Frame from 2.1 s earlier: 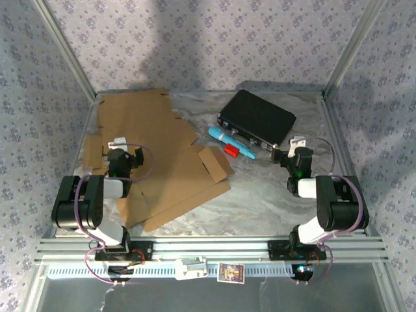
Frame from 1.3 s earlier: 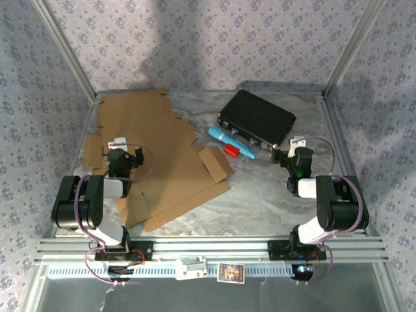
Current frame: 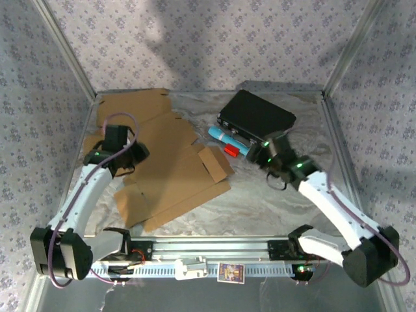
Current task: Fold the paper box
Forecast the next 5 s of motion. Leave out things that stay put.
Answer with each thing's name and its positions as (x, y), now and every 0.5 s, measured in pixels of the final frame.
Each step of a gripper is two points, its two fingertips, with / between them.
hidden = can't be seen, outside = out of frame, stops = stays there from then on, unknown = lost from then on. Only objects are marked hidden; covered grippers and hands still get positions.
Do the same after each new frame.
brown cardboard box: (165, 172) (165, 172) (165, 172) (164, 171) (160, 161) (157, 135) (163, 134) (168, 134) (171, 135) stops
robot's left gripper: (141, 155)/(145, 152) (158, 180)/(158, 180) (159, 182)/(159, 182) (160, 185)/(160, 185) (155, 168)/(163, 165) (114, 174)/(127, 157) (126, 201)/(126, 178) (129, 183)/(128, 178) (128, 169)/(128, 169) (132, 159)/(132, 159) (131, 158)/(131, 158)
robot's right gripper: (252, 154)/(266, 163) (221, 169)/(229, 175) (221, 172)/(227, 179) (220, 169)/(224, 175) (217, 162)/(217, 162) (211, 130)/(211, 130) (216, 130)/(216, 130) (222, 131)/(222, 132) (227, 117)/(231, 130) (213, 154)/(218, 171) (194, 153)/(197, 162)

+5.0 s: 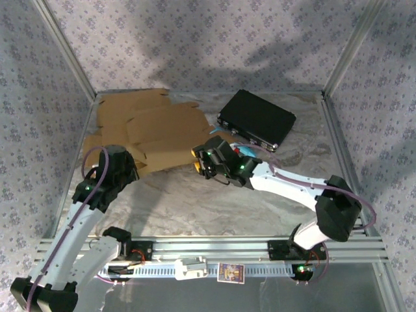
brown cardboard box: (171, 138) (170, 138) (187, 121) (204, 103) (219, 95) (226, 124) (230, 142) (228, 143) (228, 144) stops
robot's left gripper: (131, 158)/(131, 158) (131, 158)/(131, 158) (131, 159)/(127, 146) (105, 104)/(105, 85) (101, 95)/(105, 79) (124, 98)/(132, 82) (165, 105)/(175, 92) (180, 110)/(190, 99) (188, 109)/(198, 97) (150, 138)/(151, 132) (177, 146)/(179, 140)
robot's right gripper: (194, 152)/(196, 162) (188, 156)/(190, 162) (183, 140)/(183, 140) (190, 72)/(190, 73) (222, 89)/(222, 90) (227, 98)/(227, 98) (227, 104)/(227, 104) (229, 103)/(229, 103) (230, 105)/(230, 106) (243, 107)/(243, 107) (244, 109)/(244, 109)

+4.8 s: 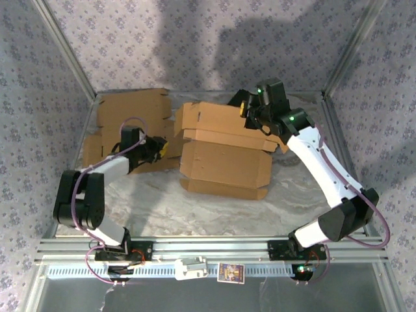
brown cardboard box: (228, 147) (227, 148) (226, 150) (223, 156) (230, 162) (237, 169) (240, 175) (243, 180) stops
robot's left gripper: (166, 148)/(167, 144) (180, 144)/(181, 137) (186, 149)/(188, 142) (185, 158)/(190, 150) (173, 179)/(181, 170) (164, 170)/(171, 164) (160, 162)/(166, 157) (168, 157)/(175, 155) (183, 158)/(190, 161) (189, 158)/(197, 163) (195, 159)/(203, 164)
robot's right gripper: (243, 108)/(243, 108) (243, 110)/(243, 110) (242, 111)/(242, 111) (240, 114)/(240, 114) (236, 123)/(236, 123) (239, 131)/(239, 131) (241, 145)/(241, 145) (244, 143)/(244, 143) (242, 142)/(242, 142) (242, 141)/(242, 141) (239, 142)/(239, 142)

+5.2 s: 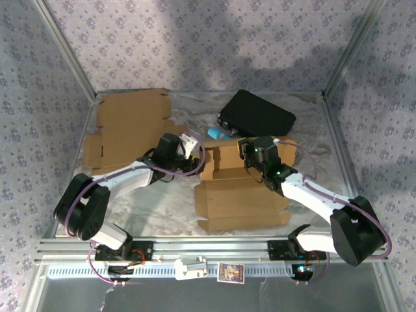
brown cardboard box: (244, 182) (243, 182) (243, 183) (243, 183) (242, 184) (241, 184) (228, 178) (216, 173) (215, 175) stops
robot's left gripper: (196, 159)/(204, 164) (196, 159)/(205, 164) (197, 160)/(206, 164) (198, 157)/(206, 160) (201, 157)/(202, 157) (198, 158)/(199, 158) (185, 152)/(186, 152) (173, 151)/(174, 151) (173, 152)/(174, 152) (174, 153)/(175, 153) (170, 154)/(171, 154)
robot's right gripper: (239, 143)/(239, 143) (237, 144)/(237, 144) (237, 145)/(237, 145) (237, 145)/(237, 146) (238, 146)/(238, 146) (237, 145)/(237, 145) (249, 137)/(252, 151) (259, 126)/(264, 138) (246, 131)/(252, 141) (240, 129)/(245, 138) (253, 149)/(259, 158)

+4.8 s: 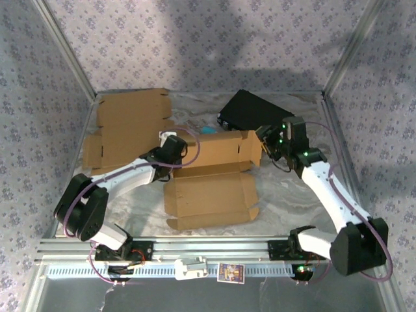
brown cardboard box: (211, 177) (214, 170) (213, 170) (213, 164) (207, 149) (206, 142) (205, 143) (205, 143) (203, 144) (203, 144) (207, 143)
robot's left gripper: (170, 155)/(171, 155) (169, 147)/(171, 147) (171, 145)/(172, 145) (170, 142)/(171, 142) (161, 128)/(162, 128) (168, 122)/(168, 122) stops
robot's right gripper: (257, 134)/(262, 143) (249, 155)/(258, 164) (248, 142)/(255, 148) (237, 143)/(244, 148) (263, 95)/(268, 100) (252, 95)/(256, 99) (241, 102)/(246, 103) (239, 102)/(246, 102) (230, 104)/(236, 103) (222, 109)/(231, 107) (224, 107)/(234, 103)

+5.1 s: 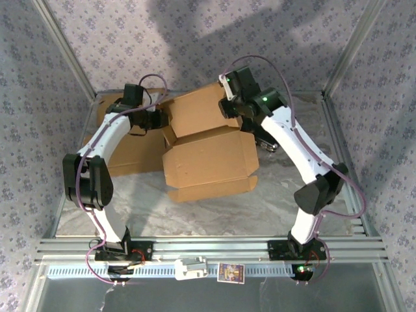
brown cardboard box: (208, 143) (213, 141) (216, 142) (219, 140) (220, 141) (217, 152) (214, 162) (213, 162) (213, 163) (212, 163) (216, 158)
robot's left gripper: (168, 123)/(168, 123) (168, 121)/(169, 121) (171, 122)/(172, 122) (172, 121)/(173, 121) (175, 122)/(176, 121) (175, 135)/(176, 135) (178, 142)/(184, 141) (176, 143)/(183, 142) (179, 143)/(179, 143) (178, 141)/(179, 141) (171, 137)/(180, 135)
robot's right gripper: (225, 107)/(235, 102) (237, 100)/(238, 99) (240, 99)/(243, 98) (243, 98)/(244, 97) (247, 99)/(248, 99) (244, 119)/(245, 119) (245, 130)/(246, 129) (245, 129)/(245, 129) (244, 130)/(245, 130) (245, 131)/(246, 131) (250, 134)/(251, 134)

